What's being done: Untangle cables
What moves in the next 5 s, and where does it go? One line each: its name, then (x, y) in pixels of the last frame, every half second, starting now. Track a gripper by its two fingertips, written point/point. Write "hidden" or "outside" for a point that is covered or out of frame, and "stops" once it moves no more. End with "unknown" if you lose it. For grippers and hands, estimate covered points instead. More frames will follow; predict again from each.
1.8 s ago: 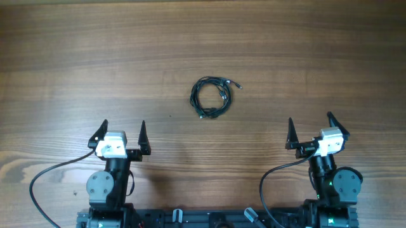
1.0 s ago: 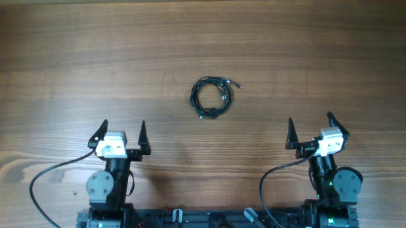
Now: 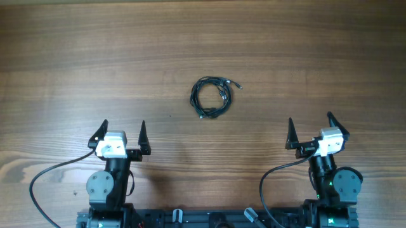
robot's left gripper: (108, 120)/(142, 121) (108, 120)/(142, 121) (108, 120)/(142, 121) (108, 120)/(142, 121) (100, 118)/(136, 118) (82, 100)/(124, 99) (64, 41)/(114, 43) outside outside outside/(139, 5) outside/(145, 7)
robot's right gripper: (291, 119)/(327, 113) (291, 119)/(327, 113) (291, 119)/(327, 113) (291, 119)/(327, 113) (291, 119)/(327, 113) (291, 119)/(327, 113) (291, 119)/(327, 113) (291, 119)/(327, 113) (291, 119)/(327, 113) (285, 120)/(319, 111) (294, 117)/(328, 109)

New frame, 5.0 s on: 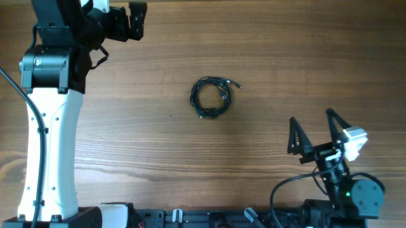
robot's left gripper: outside/(145, 7) outside/(146, 8) outside/(146, 8) (115, 13)/(152, 21) (122, 24)/(153, 30) (144, 37)/(172, 43) (162, 47)/(190, 54) (165, 46)/(194, 54) (168, 57)/(197, 63) (183, 68)/(209, 76) (183, 75)/(209, 81)
robot's right gripper: (294, 117)/(328, 109) (312, 69)/(353, 64) (323, 14)/(369, 7) (308, 20)/(347, 15) (309, 23)/(347, 19) (309, 22)/(347, 19) (310, 18)/(348, 15) (310, 18)/(349, 16) (319, 19)/(359, 25) (311, 25)/(346, 30) (307, 25)/(342, 30)

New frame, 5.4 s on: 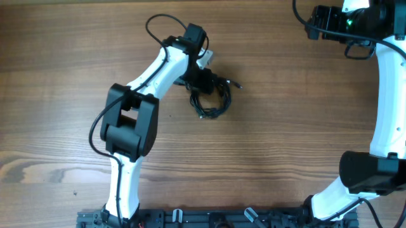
black cable bundle: (212, 97) (212, 97) (212, 96) (212, 94) (213, 92) (202, 81) (189, 65) (196, 58) (196, 54) stops
robot's left gripper: (191, 84)/(212, 91) (193, 86)/(206, 90) (193, 85)/(201, 88) (197, 86)/(197, 86) (199, 85)/(199, 85) (193, 66)/(193, 66) (188, 56)/(188, 56) (191, 41)/(191, 41) (192, 40)/(192, 40) (191, 36)/(191, 36) (190, 35)/(190, 35)
robot's right gripper: (306, 26)/(341, 31) (305, 26)/(340, 31) (305, 27)/(339, 32) (305, 27)/(339, 32) (304, 27)/(339, 32) (300, 27)/(334, 32) (273, 32)/(301, 33) (238, 46)/(262, 44) (201, 50)/(222, 42) (195, 52)/(214, 45) (200, 46)/(206, 44)

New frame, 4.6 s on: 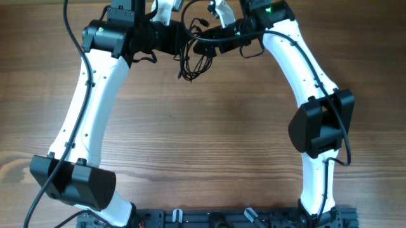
black cable bundle: (195, 53) (193, 54) (197, 54) (223, 57) (249, 61) (254, 62) (244, 65) (240, 65) stops
robot's left gripper: (191, 36)/(191, 36) (190, 35)/(190, 35) (190, 35)/(190, 35) (187, 34)/(187, 34) (156, 26)/(156, 26) (132, 25)/(133, 25) (162, 30)/(176, 32) (194, 51)/(208, 54) (204, 61)/(217, 64) (214, 65)/(225, 70) (215, 70)/(224, 74)
robot's right gripper: (195, 49)/(212, 43) (203, 45)/(203, 45) (215, 39)/(216, 39) (243, 33)/(243, 33) (277, 34)/(278, 35) (290, 38)/(290, 39) (272, 40)/(272, 40) (266, 41)/(267, 41) (264, 42)/(264, 42) stops

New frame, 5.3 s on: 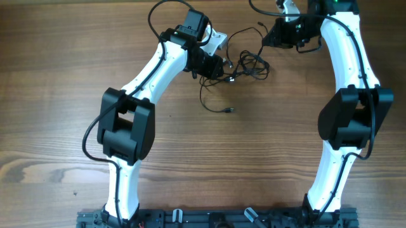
black cable bundle: (238, 67) (237, 70) (234, 69) (229, 65) (225, 66) (206, 72) (202, 73) (183, 84) (177, 89) (180, 85) (179, 83)
robot's left gripper: (215, 71)/(223, 74) (223, 84)/(226, 86) (216, 79)/(217, 79) (214, 50)/(214, 50) (209, 41)/(209, 41) (201, 30)/(201, 30) (180, 16)/(180, 16) (151, 9)/(151, 9) (163, 8)/(163, 8) (164, 6)/(164, 6) (158, 5)/(158, 5)
robot's right gripper: (263, 43)/(263, 43) (263, 43)/(263, 43) (263, 43)/(267, 43) (262, 46)/(280, 50) (248, 49)/(273, 57) (249, 57)/(273, 68) (234, 72)/(254, 77) (216, 84)/(231, 83) (202, 91)/(212, 88) (183, 88)/(196, 81) (184, 78)/(200, 70)

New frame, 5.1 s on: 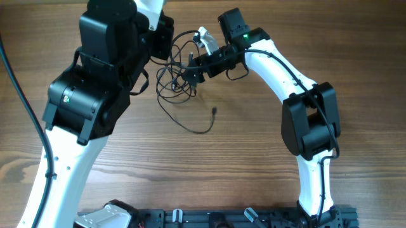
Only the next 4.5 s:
black cable bundle: (178, 82) (178, 82) (183, 80) (212, 71) (245, 66) (247, 68) (241, 61) (234, 53) (230, 49) (231, 46)
robot's left gripper: (158, 5)/(158, 5) (158, 4)/(158, 4) (158, 4)/(158, 4) (146, 3)/(146, 3) outside (141, 4)/(152, 7) (185, 30)/(193, 33) (210, 43)/(218, 48) (218, 50)/(224, 56) (219, 50)/(226, 56)
robot's right gripper: (183, 78)/(199, 69) (175, 80)/(190, 71) (188, 78)/(188, 78) (234, 69)/(234, 69) (284, 68)/(285, 68) (287, 71)/(287, 71) (275, 61)/(275, 61) (266, 45)/(267, 45) (257, 37)/(257, 37) (261, 29)/(261, 29)

